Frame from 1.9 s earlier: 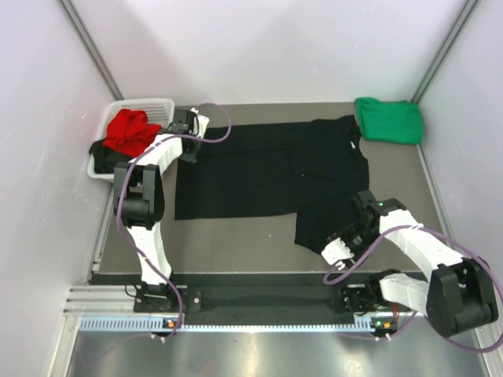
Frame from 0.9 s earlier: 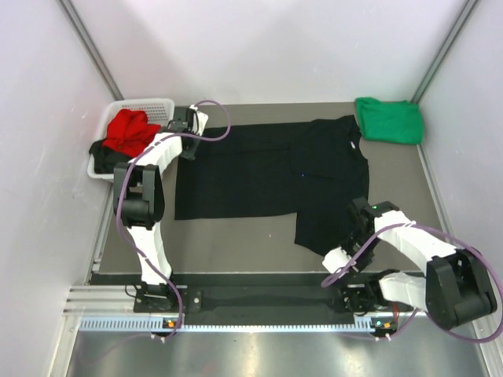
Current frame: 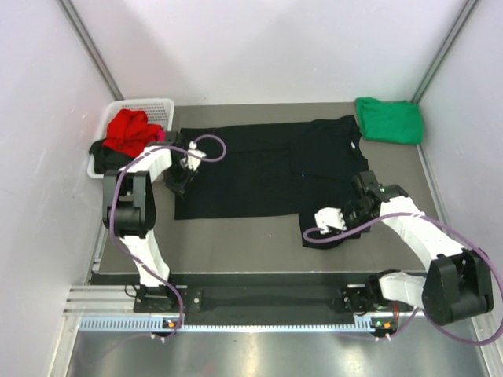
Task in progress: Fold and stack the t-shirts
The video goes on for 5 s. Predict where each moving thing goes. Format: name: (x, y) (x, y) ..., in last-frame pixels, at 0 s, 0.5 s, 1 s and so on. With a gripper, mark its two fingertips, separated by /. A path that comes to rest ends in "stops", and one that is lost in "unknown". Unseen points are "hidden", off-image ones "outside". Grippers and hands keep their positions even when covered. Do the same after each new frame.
black t-shirt: (281, 174) (281, 174) (281, 174) (280, 172) (280, 166) (279, 160) (278, 153) stops
robot's left gripper: (179, 195)/(183, 198) (172, 210)/(180, 215) (174, 217)/(179, 220) (177, 221)/(178, 221) (173, 191)/(173, 191) (170, 165)/(170, 165) (173, 153)/(173, 153) (177, 145)/(177, 145) (175, 143)/(177, 144) (186, 169)/(187, 169) (186, 169)/(187, 169)
robot's right gripper: (349, 231)/(349, 230) (346, 223)/(346, 223) (346, 223)/(346, 223) (346, 223)/(346, 223) (358, 168)/(358, 168) (363, 135)/(363, 135) (354, 115)/(354, 115) (342, 102)/(343, 101) (346, 122)/(357, 113) (357, 165)/(367, 158) (359, 178)/(367, 173)

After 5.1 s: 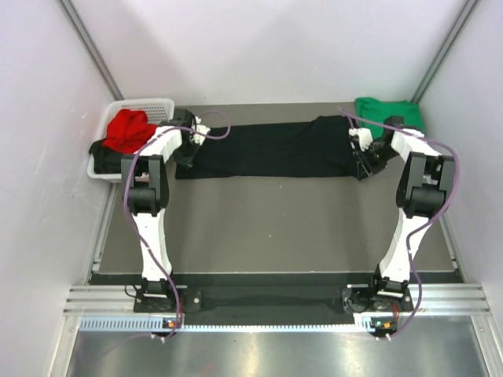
black t-shirt: (276, 150) (276, 150) (276, 151) (276, 151) (276, 151) (280, 156) (278, 167) (276, 177) stops
robot's left gripper: (186, 169)/(187, 169) (184, 169)/(185, 169) (177, 159)/(185, 165) (179, 166)/(184, 173) (180, 177)/(182, 179) (190, 196)/(190, 196) (208, 234)/(208, 234) (222, 252)/(222, 257) (227, 222)/(228, 226) (223, 243)/(223, 247) (221, 247)/(222, 250)
robot's right gripper: (360, 180)/(363, 177) (372, 176)/(372, 176) (378, 170)/(383, 167) (364, 156)/(370, 152) (362, 154)/(368, 150) (358, 147)/(364, 143) (331, 144)/(337, 139) (324, 142)/(330, 137) (325, 142)/(333, 137) (331, 151)/(338, 146) (328, 137)/(336, 129)

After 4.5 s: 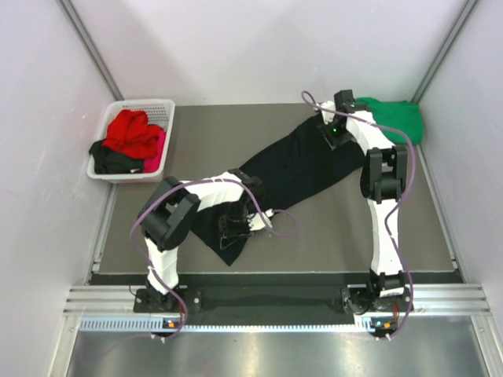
black t-shirt: (275, 185) (275, 181) (276, 177) (276, 176) (276, 177) (277, 177) (279, 180) (283, 188) (287, 195) stops
robot's left gripper: (222, 245)/(223, 248) (221, 247)/(222, 249) (254, 207)/(255, 211) (236, 240)/(236, 243) (238, 248)/(239, 252) (242, 255)/(243, 266) (242, 260)/(242, 260) (258, 276)/(258, 276) (277, 282)/(277, 282) (296, 276)/(296, 276) (305, 228)/(305, 250)
robot's right gripper: (331, 150)/(338, 146) (328, 136)/(335, 127) (333, 115)/(348, 104) (330, 136)/(345, 133) (324, 139)/(338, 137) (308, 141)/(322, 139) (311, 141)/(324, 139) (320, 143)/(334, 140) (308, 138)/(321, 133) (297, 130)/(309, 122) (307, 118)/(323, 111)

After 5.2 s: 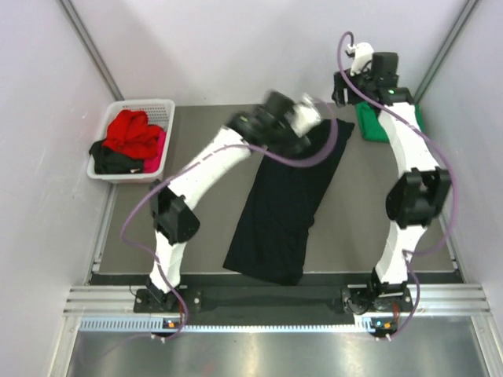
black t-shirt: (284, 196) (284, 196) (284, 196) (284, 196) (284, 196) (274, 188) (270, 188) stops
robot's left gripper: (278, 136)/(290, 155) (254, 133)/(265, 135) (254, 142)/(262, 140) (265, 152)/(270, 151) (266, 155)/(266, 155) (248, 152)/(248, 152) (231, 149)/(236, 150) (270, 187)/(273, 190) (276, 215)/(278, 218) stops
robot's right gripper: (331, 98)/(349, 91) (327, 154)/(344, 147) (336, 160)/(352, 150) (337, 162)/(354, 152) (335, 155)/(351, 145) (332, 150)/(347, 142) (315, 139)/(330, 131) (310, 139)/(324, 131) (306, 133)/(323, 124) (310, 121)/(327, 112) (334, 117)/(346, 119)

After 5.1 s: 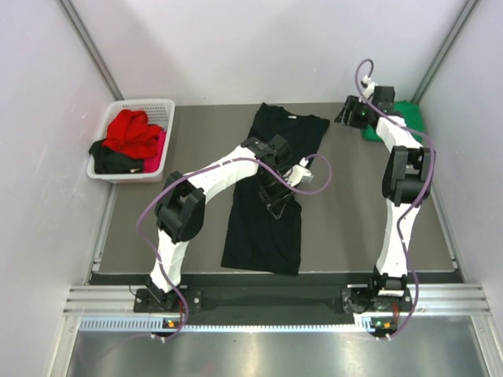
black t-shirt: (270, 188) (270, 188) (270, 188) (272, 187) (274, 186) (275, 186) (275, 186) (275, 186) (275, 186) (275, 186) (277, 178)
robot's left gripper: (277, 214)/(279, 218) (275, 215)/(277, 219) (274, 218)/(276, 222) (272, 220)/(274, 224) (286, 221)/(288, 225) (267, 181)/(273, 186) (218, 209)/(227, 205) (217, 235)/(228, 229) (219, 256)/(231, 251) (222, 257)/(232, 252) (226, 255)/(231, 253)
robot's right gripper: (334, 121)/(345, 123) (316, 137)/(325, 141) (310, 143)/(310, 143) (313, 133)/(314, 133) (313, 126)/(314, 126) (314, 128)/(329, 132) (298, 212)/(310, 218) (294, 252)/(306, 260) (294, 262)/(306, 269) (293, 258)/(302, 262) (294, 258)/(299, 260)

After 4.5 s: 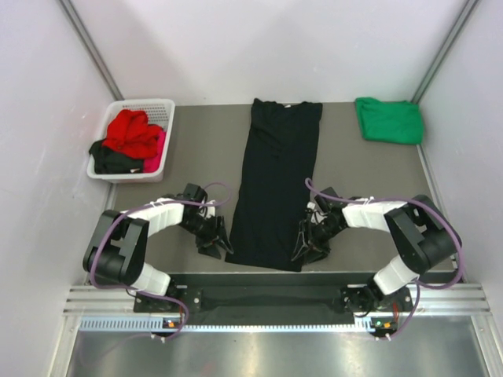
black t-shirt: (275, 186) (277, 178) (279, 170) (280, 162) (281, 155) (281, 154) stops
robot's left gripper: (222, 257)/(233, 252) (226, 255)/(231, 252) (231, 240)/(231, 240) (241, 187)/(241, 187) (246, 164)/(246, 164) (247, 152)/(247, 152) (241, 146)/(248, 146) (233, 183)/(244, 178) (236, 194)/(246, 186) (241, 191)/(246, 187) (246, 187)/(246, 187)
robot's right gripper: (293, 258)/(302, 263) (294, 257)/(299, 260) (304, 250)/(304, 250) (312, 211)/(312, 211) (316, 175)/(316, 175) (312, 163)/(312, 163) (308, 155)/(318, 158) (314, 196)/(324, 200) (303, 197)/(313, 202) (304, 199)/(309, 201) (309, 198)/(309, 198)

